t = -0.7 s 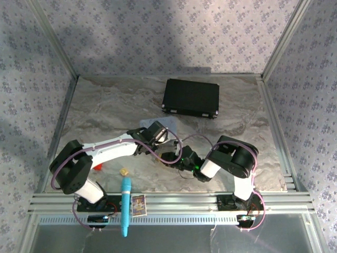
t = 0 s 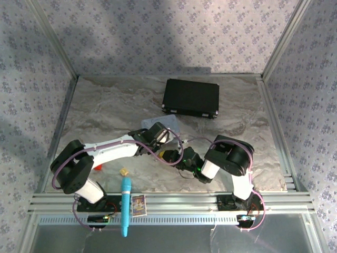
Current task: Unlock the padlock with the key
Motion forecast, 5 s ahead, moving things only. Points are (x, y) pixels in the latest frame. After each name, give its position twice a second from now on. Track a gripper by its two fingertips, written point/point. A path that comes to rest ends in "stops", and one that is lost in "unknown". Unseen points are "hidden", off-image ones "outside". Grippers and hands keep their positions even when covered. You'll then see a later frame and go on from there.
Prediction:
brass padlock with key: (160, 152) (163, 148) (166, 144) (167, 145) (170, 145) (175, 148) (179, 150) (186, 154) (193, 158) stops
robot's left gripper: (151, 136)/(155, 144) (153, 135)/(157, 144) (153, 135)/(157, 144) (154, 136)/(157, 144) (154, 135)/(158, 144) (146, 132)/(154, 145) (148, 130)/(160, 144) (149, 123)/(166, 135) (146, 127)/(162, 139) (137, 125)/(156, 132) (93, 127)/(114, 124)
robot's right gripper: (162, 154)/(163, 154) (164, 150)/(164, 151) (168, 145)/(168, 145) (169, 144)/(169, 144) (170, 142)/(171, 142) (172, 149)/(172, 150) (179, 152)/(179, 152) (192, 158)/(194, 159) (194, 160)/(202, 160) (194, 153)/(211, 152) (209, 131)/(229, 129)

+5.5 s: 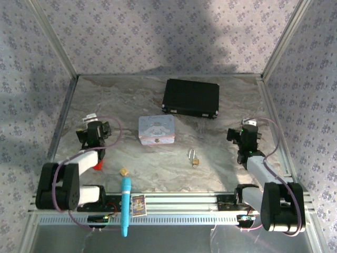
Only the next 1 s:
robot's left gripper: (83, 130)/(101, 124) (93, 125)/(111, 122) (95, 124)/(113, 122)
robot's right gripper: (233, 130)/(252, 133) (232, 123)/(250, 127) (225, 122)/(243, 123)

